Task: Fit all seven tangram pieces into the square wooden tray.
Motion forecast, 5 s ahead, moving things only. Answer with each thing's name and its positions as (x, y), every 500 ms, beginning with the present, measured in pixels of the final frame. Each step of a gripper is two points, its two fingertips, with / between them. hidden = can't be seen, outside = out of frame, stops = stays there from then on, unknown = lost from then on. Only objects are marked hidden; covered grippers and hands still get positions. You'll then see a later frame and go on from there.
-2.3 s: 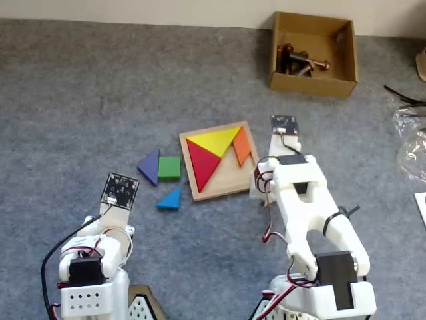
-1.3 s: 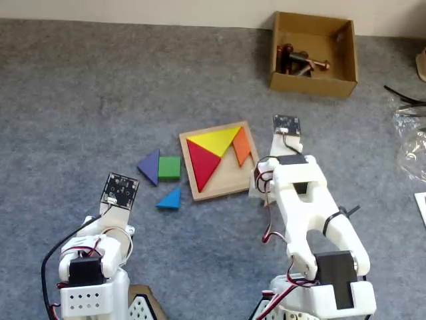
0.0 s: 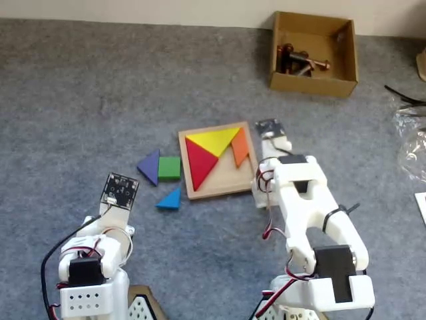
small tan triangle: hidden hidden hidden hidden hidden (207, 197) (208, 192) (210, 184) stops
right gripper: (268, 203)/(283, 199) (270, 196)/(284, 189) (264, 191)/(277, 183) (241, 193)/(253, 184) (220, 197)/(232, 187) (209, 200)/(220, 189) (206, 196)/(217, 185) (209, 187)/(220, 177) stops

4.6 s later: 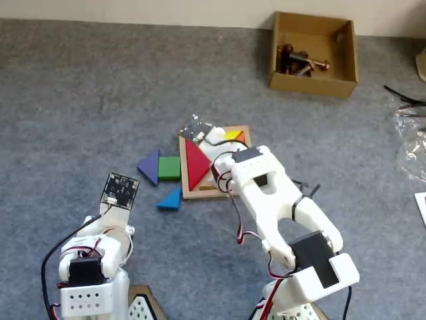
right gripper: (208, 187)/(220, 177) (208, 187)/(219, 178) (206, 188)/(218, 179) (204, 189)/(216, 181) (206, 187)/(218, 177) (235, 177)/(248, 169) (276, 173)/(291, 169) (281, 210)/(296, 205) (286, 224)/(300, 219) (287, 231)/(302, 228) (285, 236)/(300, 233)

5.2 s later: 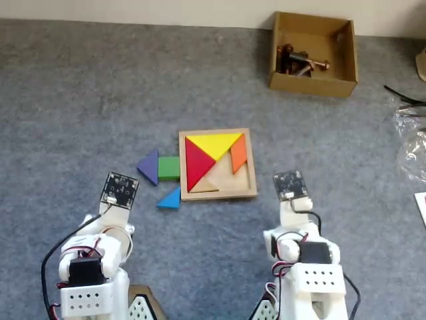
left gripper: (104, 229)/(99, 225) (99, 208)/(93, 204) (97, 197)/(91, 194) (95, 187)/(89, 184) (107, 183)/(97, 174) (120, 179)/(106, 164) (132, 175)/(115, 153) (145, 190)/(129, 166) (158, 206)/(144, 178) (171, 222)/(158, 191) (187, 229)/(171, 196)
right gripper: (284, 239)/(298, 236) (290, 239)/(303, 237) (290, 239)/(303, 238) (290, 239)/(304, 239) (291, 239)/(305, 239) stops

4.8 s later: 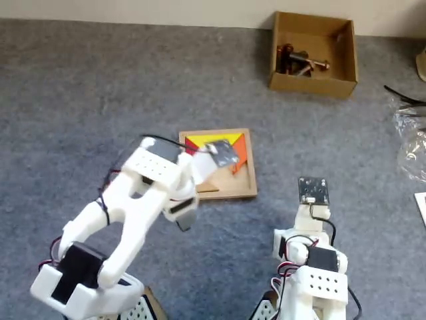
small blue triangle: hidden hidden (171, 201) hidden hidden hidden (167, 204) (165, 214) hidden hidden hidden
left gripper: (184, 231)/(168, 199) (190, 226)/(175, 193) (186, 217)/(166, 189) (181, 220)/(164, 192) (178, 220)/(168, 196) (178, 218)/(168, 196) (172, 213)/(165, 197) (170, 224)/(165, 208) (174, 211)/(168, 196) (181, 167)/(174, 154) (222, 173)/(216, 159)

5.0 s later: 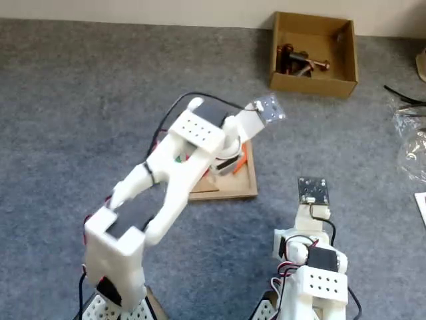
left gripper: (222, 173)/(216, 159) (225, 177)/(219, 163) (223, 172)/(218, 159) (221, 169)/(216, 157) (219, 171)/(214, 158) (219, 176)/(214, 161) (223, 183)/(216, 164) (225, 187)/(217, 166) (225, 185)/(219, 169) (224, 179)/(220, 168) (222, 172)/(219, 162)

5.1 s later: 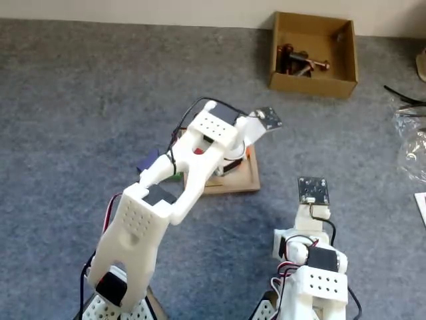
left gripper: (222, 170)/(218, 161) (220, 160)/(217, 152) (219, 152)/(216, 145) (220, 151)/(216, 145) (226, 140)/(220, 135) (245, 141)/(221, 131) (251, 159)/(218, 141) (251, 159)/(218, 141) (243, 149)/(219, 138) (239, 148)/(219, 137) (236, 146)/(219, 137)

